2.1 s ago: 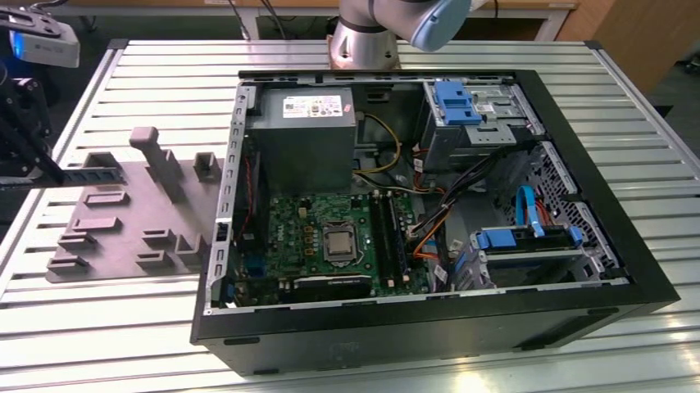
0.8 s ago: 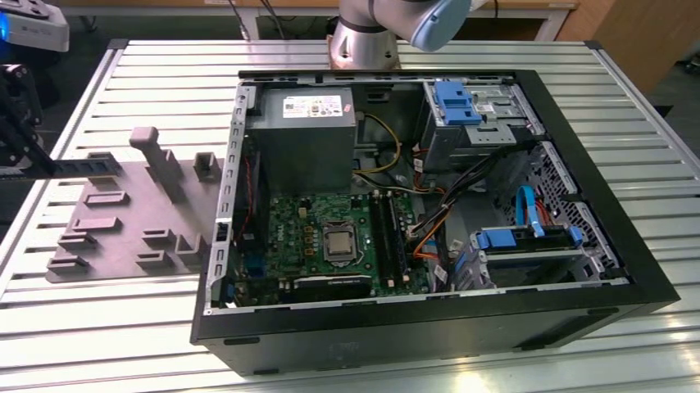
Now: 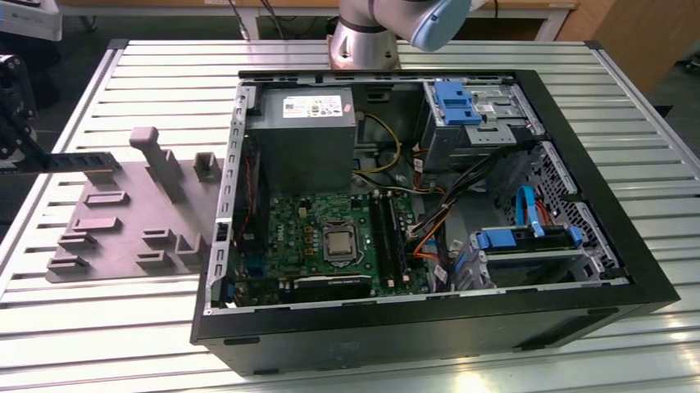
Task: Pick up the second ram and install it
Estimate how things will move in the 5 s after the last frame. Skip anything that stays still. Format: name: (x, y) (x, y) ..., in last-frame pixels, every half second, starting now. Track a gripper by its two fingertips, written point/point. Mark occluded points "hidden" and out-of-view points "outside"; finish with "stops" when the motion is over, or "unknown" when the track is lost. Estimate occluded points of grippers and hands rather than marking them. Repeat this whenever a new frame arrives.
blue RAM stick: (36, 164) (31, 158) (25, 153) (19, 148) (15, 143) (10, 139) (5, 132) (3, 129) (3, 128) (3, 127) (10, 127)
gripper: (47, 174)/(45, 176) (42, 169)/(41, 172) (38, 165)/(36, 168) (33, 160)/(31, 163) (29, 156)/(27, 159) (24, 151)/(22, 154) (19, 146)/(17, 149) (14, 141)/(12, 144) (14, 141)/(12, 144) (16, 141)/(14, 144) (20, 141)/(19, 143)

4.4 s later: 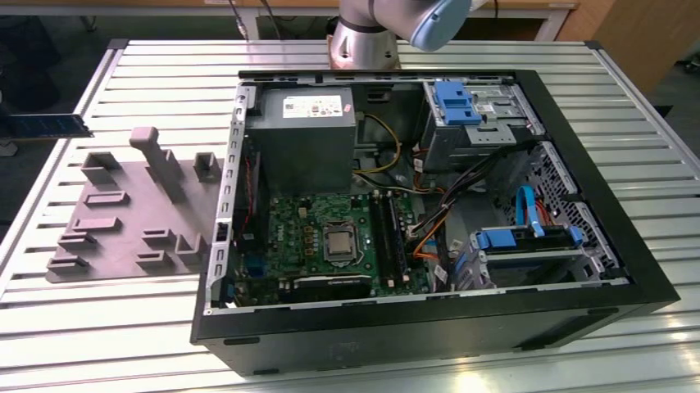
blue RAM stick: (2, 127) (9, 127) (15, 127) (22, 127) (30, 127) (46, 126) (64, 126) (81, 126) (96, 125) (110, 124) (124, 124)
gripper: (15, 141)/(14, 144) (19, 141)/(18, 143) (26, 140)/(24, 143) (33, 140)/(31, 143) (42, 140)/(40, 143) (53, 140)/(52, 143) (70, 139)/(68, 142) (86, 139)/(85, 142) (100, 139)/(99, 141) (114, 138)/(113, 141) (128, 138)/(127, 141)

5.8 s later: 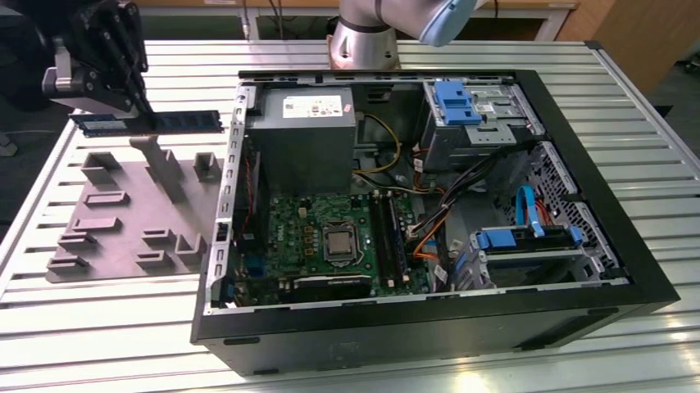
blue RAM stick: (148, 123) (159, 123) (169, 122) (177, 122) (185, 122) (192, 122) (196, 122) (199, 121) (202, 121) (208, 121) (216, 121)
gripper: (149, 138)/(148, 140) (160, 137)/(159, 140) (170, 137)/(169, 140) (180, 137)/(179, 140) (187, 137)/(186, 139) (195, 136)/(195, 139) (203, 136)/(203, 139) (204, 136)/(203, 139) (204, 136)/(203, 139) (207, 136)/(207, 139) (215, 136)/(214, 139)

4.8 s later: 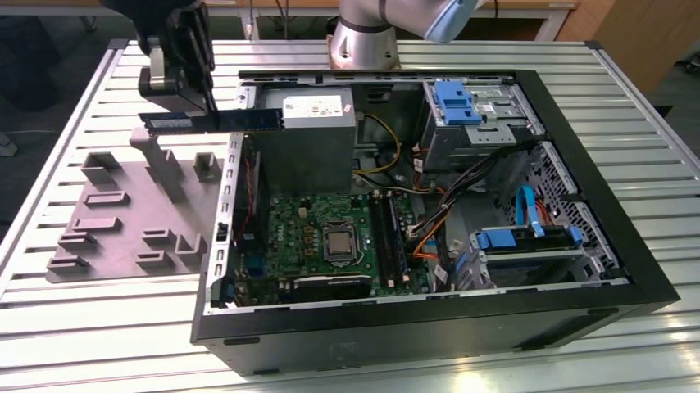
blue RAM stick: (212, 121) (222, 120) (232, 120) (240, 120) (251, 120) (264, 120) (287, 118) (307, 118) (329, 118) (350, 117) (371, 117)
gripper: (211, 136)/(211, 139) (220, 136)/(220, 139) (230, 136)/(229, 138) (239, 135)/(239, 138) (249, 135)/(249, 138) (262, 135)/(262, 137) (280, 134)/(280, 137) (301, 134)/(301, 136) (321, 133)/(321, 136) (339, 133)/(340, 135) (359, 132)/(360, 135)

